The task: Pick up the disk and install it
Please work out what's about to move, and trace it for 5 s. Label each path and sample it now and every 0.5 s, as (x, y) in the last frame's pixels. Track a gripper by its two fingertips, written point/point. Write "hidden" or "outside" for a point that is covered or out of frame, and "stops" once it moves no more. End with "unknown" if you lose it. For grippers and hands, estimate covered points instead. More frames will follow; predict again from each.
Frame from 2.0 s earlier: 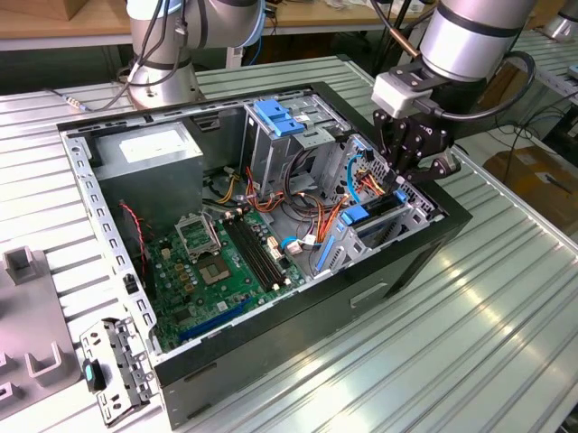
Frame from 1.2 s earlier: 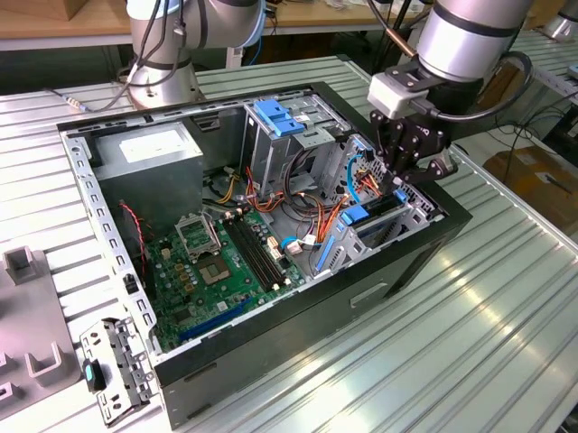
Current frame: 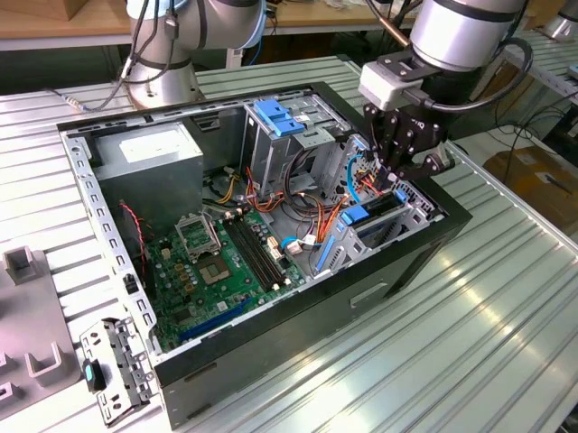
gripper: (386, 180)/(386, 181) (391, 170)/(392, 170) (393, 165)/(393, 166) (387, 159)/(387, 159) (378, 150)/(378, 150) (371, 144)/(372, 145) (370, 145)/(370, 145) (373, 146)/(375, 148) (367, 147)/(374, 152) (366, 156)/(371, 160) (369, 163)/(369, 163)

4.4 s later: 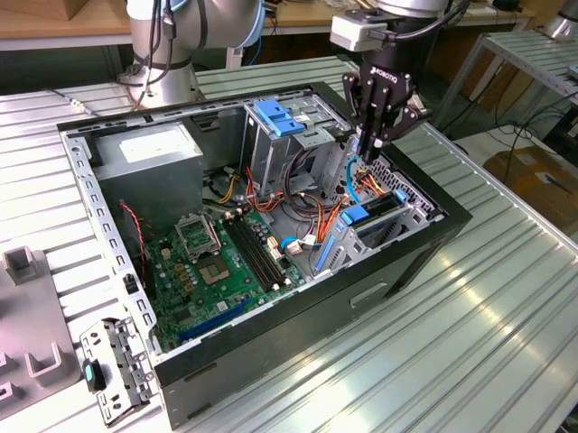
gripper: (366, 154)/(372, 159) (368, 162)/(369, 162) (369, 167)/(372, 169) (363, 169)/(367, 171) (362, 171)/(365, 174) (364, 176)/(367, 178) (366, 179)/(369, 181) (366, 179)/(369, 181) (369, 182)/(372, 184) (371, 186)/(374, 189) (376, 191)/(379, 194)

